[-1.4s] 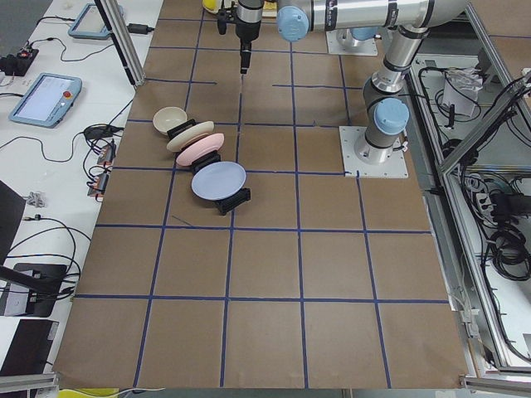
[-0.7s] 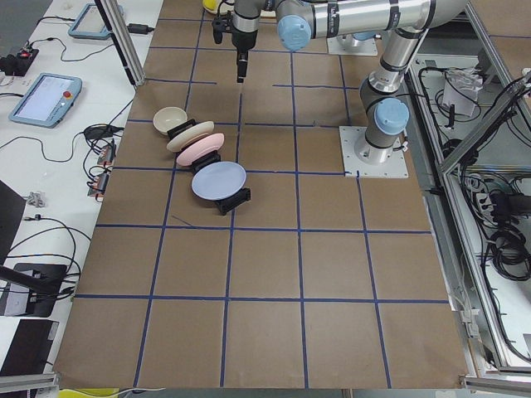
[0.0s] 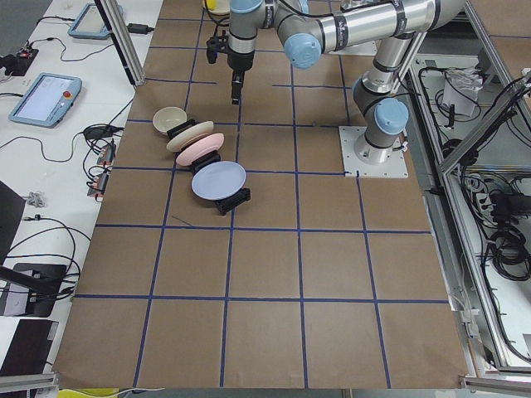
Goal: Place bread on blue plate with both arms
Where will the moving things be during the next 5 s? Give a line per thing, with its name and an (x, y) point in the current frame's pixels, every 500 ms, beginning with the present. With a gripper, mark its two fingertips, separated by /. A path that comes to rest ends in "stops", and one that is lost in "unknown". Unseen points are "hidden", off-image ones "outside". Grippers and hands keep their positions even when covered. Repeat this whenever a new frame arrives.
blue plate: (218, 180) (218, 180) (218, 180) (218, 180) (218, 180) (218, 180) (218, 180) (218, 180) (218, 180) (241, 146) (263, 112)
robot's left gripper: (236, 104)/(238, 86) (237, 149)/(244, 128) (227, 181)/(235, 158) (197, 200)/(206, 177) (188, 205)/(198, 182) (188, 200)/(198, 178) (195, 205)/(204, 183) (201, 207)/(207, 185) (205, 197)/(206, 192) (215, 177)/(215, 176) (246, 133)/(246, 131)
robot's right gripper: outside outside (265, 1)/outside (268, 4)/outside (271, 4)/(271, 2) outside outside outside outside outside outside

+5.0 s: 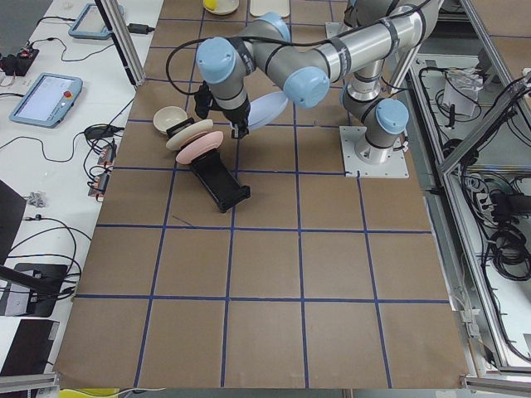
blue plate: (263, 112) (260, 87) (257, 63) (256, 55) (259, 68) (262, 80) stops
robot's left gripper: (246, 133)/(246, 131) (258, 103)/(258, 101) (251, 71)/(250, 70) (255, 58)/(255, 57) (259, 56)/(259, 53) (260, 61)/(257, 45) (236, 90)/(239, 72) (235, 101)/(238, 82) (238, 98)/(240, 79) (247, 100)/(247, 82) (250, 100)/(249, 82)
robot's right gripper: outside outside outside outside outside outside (267, 1)/outside (268, 28)/(267, 27) (264, 50)/(264, 49) (264, 66)/(264, 65) (263, 71)/(262, 69)

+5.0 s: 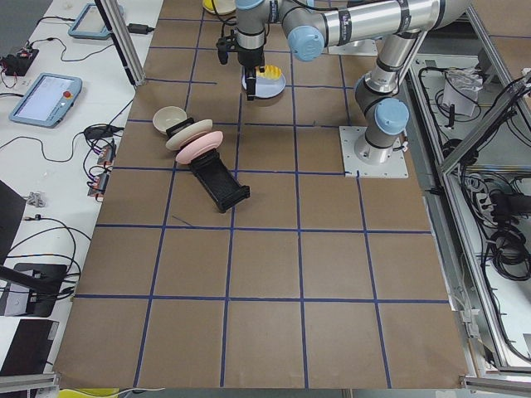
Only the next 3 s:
robot's left gripper: (250, 100)/(249, 82) (249, 102)/(248, 84) (248, 102)/(248, 83) (248, 101)/(247, 83) (248, 101)/(248, 82) (245, 100)/(244, 82) (243, 91)/(243, 74)
robot's right gripper: (263, 71)/(262, 69) (265, 74)/(262, 63) (250, 62)/(247, 51) (246, 34)/(245, 23) (259, 10)/outside outside outside

